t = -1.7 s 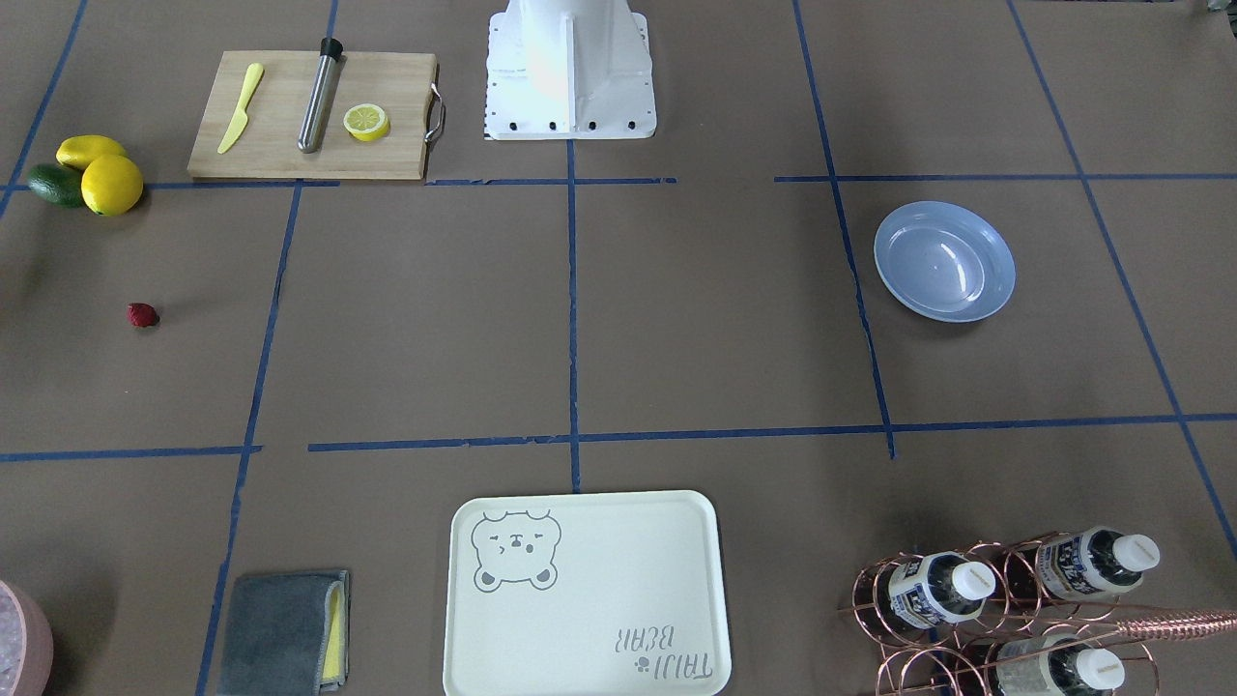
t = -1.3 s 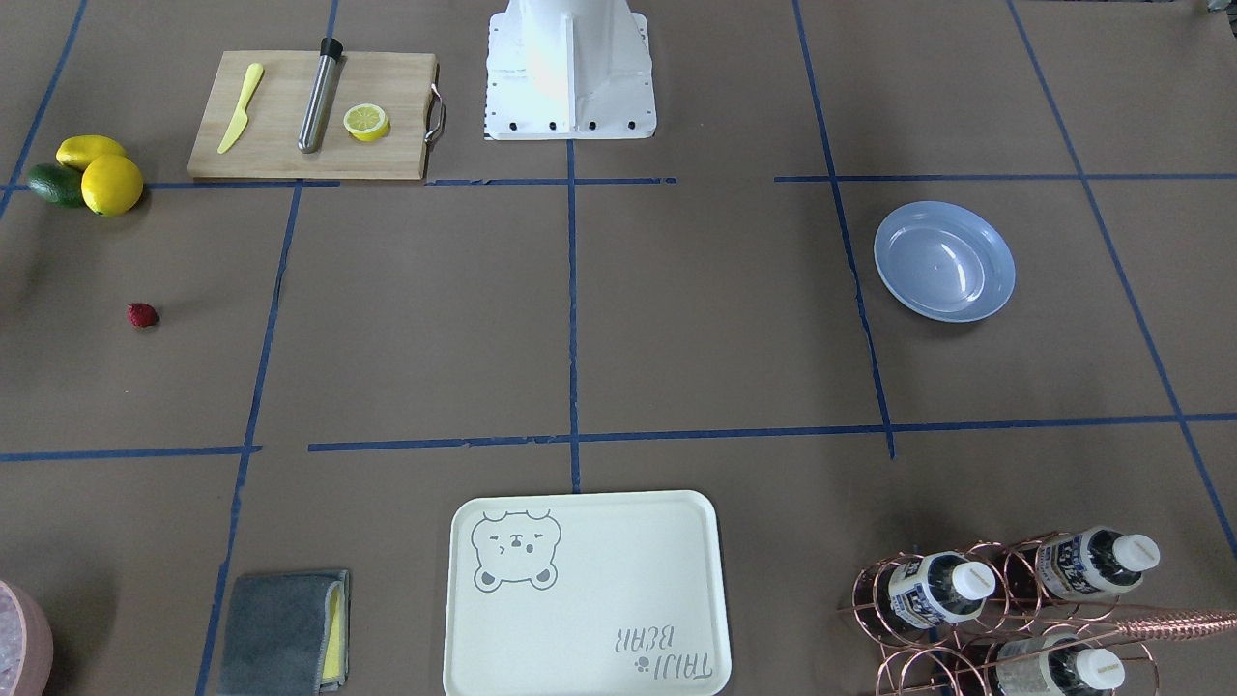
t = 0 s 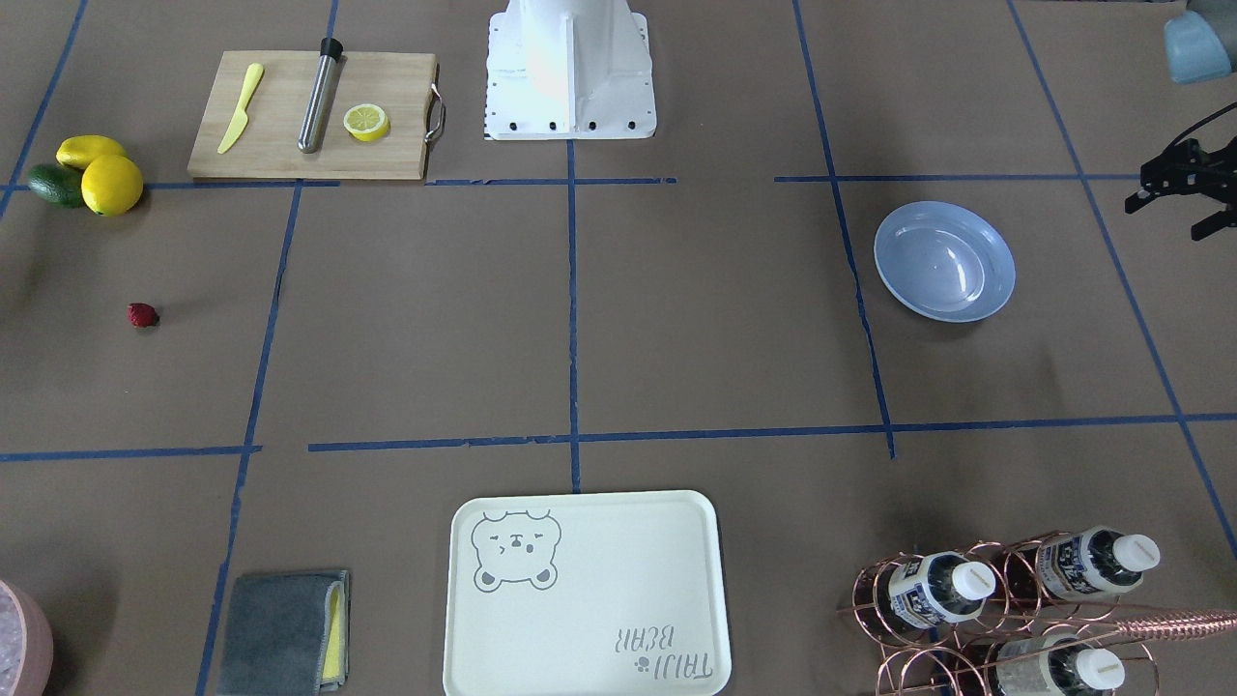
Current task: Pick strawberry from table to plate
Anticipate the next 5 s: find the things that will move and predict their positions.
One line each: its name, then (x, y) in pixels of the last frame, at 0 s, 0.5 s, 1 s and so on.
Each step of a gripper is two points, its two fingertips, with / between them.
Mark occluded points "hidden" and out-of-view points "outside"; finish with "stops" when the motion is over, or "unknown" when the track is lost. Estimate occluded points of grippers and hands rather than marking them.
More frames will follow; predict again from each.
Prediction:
blue plate: (943, 261) (943, 261) (943, 261) (939, 259) (932, 257) (788, 255) (652, 255) (590, 266) (570, 275) stops
robot's left gripper: (1190, 234)/(1129, 209) (1108, 263)/(1054, 242) (1036, 276)/(988, 258) (1023, 279)/(985, 265) (996, 273)/(994, 272) (919, 274)/(917, 273) (693, 246)/(690, 246) (640, 253)/(637, 253) (634, 266)/(631, 266) (632, 267)/(629, 266) (642, 263)/(615, 262)

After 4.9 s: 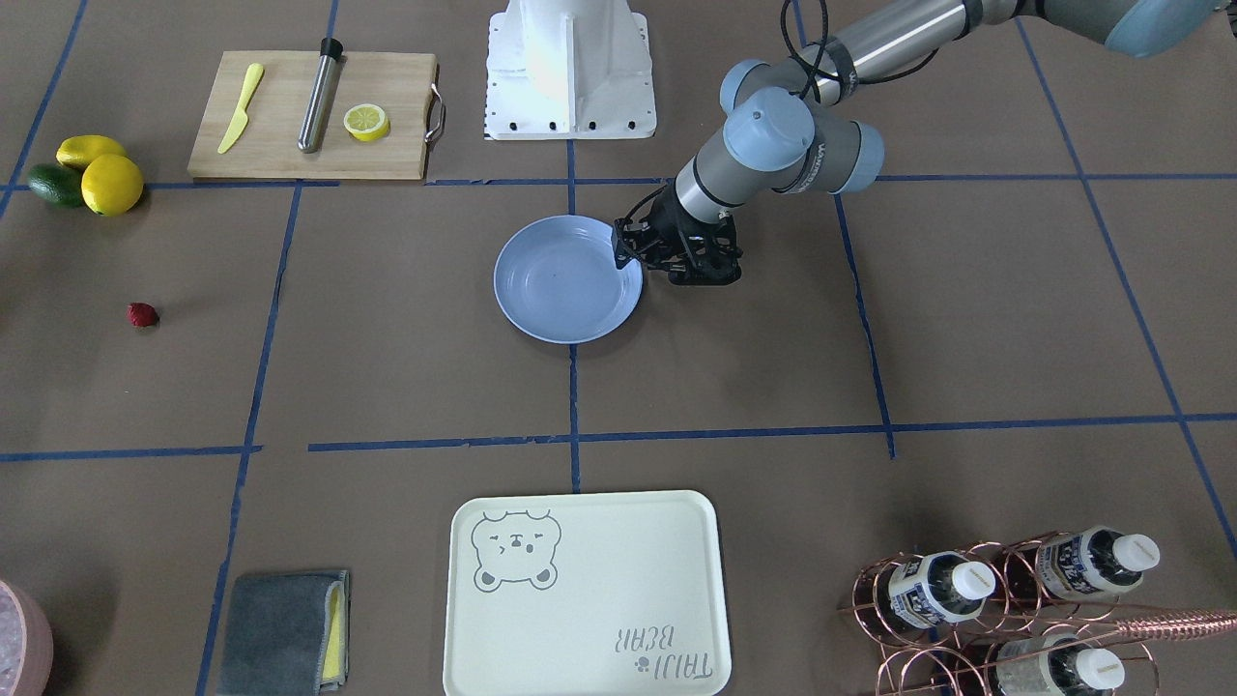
red strawberry: (143, 315) (143, 315) (143, 315) (143, 315) (143, 315) (141, 314) (140, 314) (190, 304) (344, 278) (479, 263) (570, 276)
robot's left gripper: (639, 264)/(619, 264) (645, 255)/(606, 252) (659, 250)/(612, 246) (660, 249)/(612, 245) (660, 249)/(611, 245) (661, 249)/(611, 244) (661, 249)/(612, 244) (660, 244)/(609, 239) (687, 229)/(636, 219) (793, 235)/(740, 219) (856, 245)/(798, 226)
robot's right gripper: outside (40, 248)/outside (144, 305)/(76, 317) (169, 312)/(101, 324) (168, 317)/(104, 328) (165, 318)/(109, 327) (160, 318)/(117, 325) (165, 314)/(141, 318) (307, 296)/(286, 298) (521, 262)/(500, 260) (598, 291)/(576, 287)

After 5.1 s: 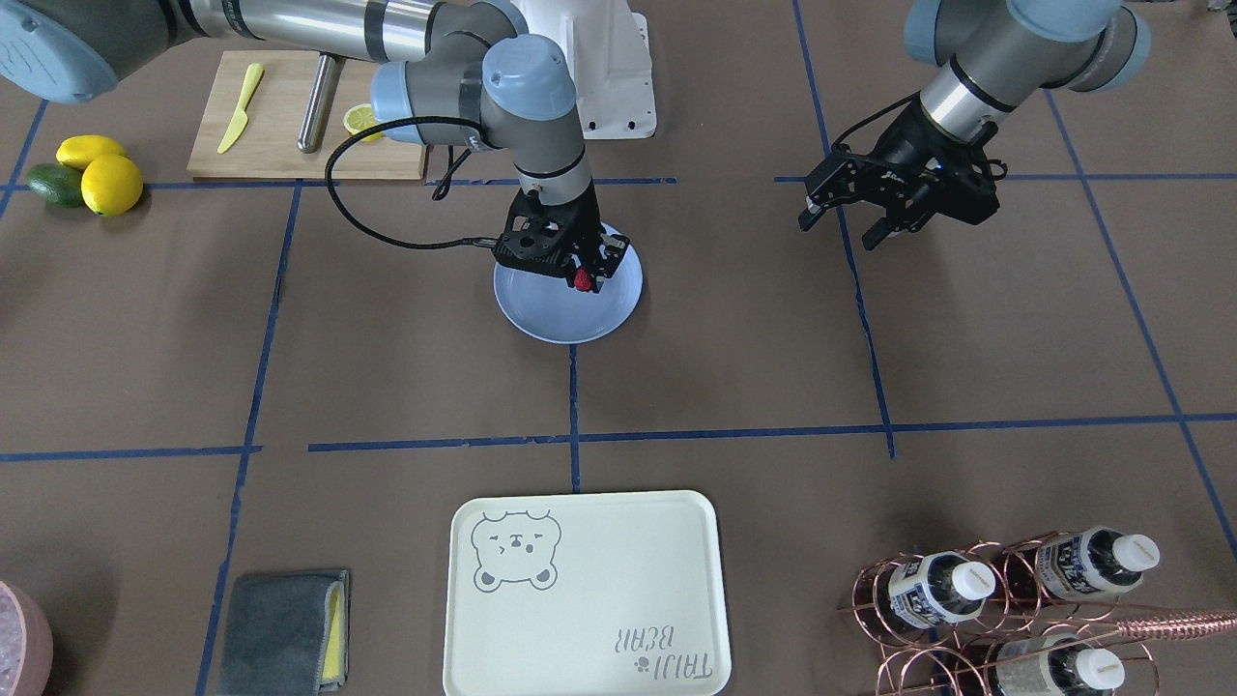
robot's left gripper: (861, 246)/(803, 227) (867, 247)/(809, 228) (868, 248)/(809, 229) (866, 248)/(807, 230) (866, 248)/(807, 230) (903, 251)/(842, 230) (1038, 251)/(970, 226) (1205, 225)/(1129, 197) outside outside outside
robot's right gripper: (597, 293)/(576, 289) (582, 293)/(561, 287) (580, 290)/(559, 284) (577, 290)/(556, 285) (592, 290)/(541, 277) (488, 262)/(424, 253) (242, 275)/(165, 278) outside outside stops

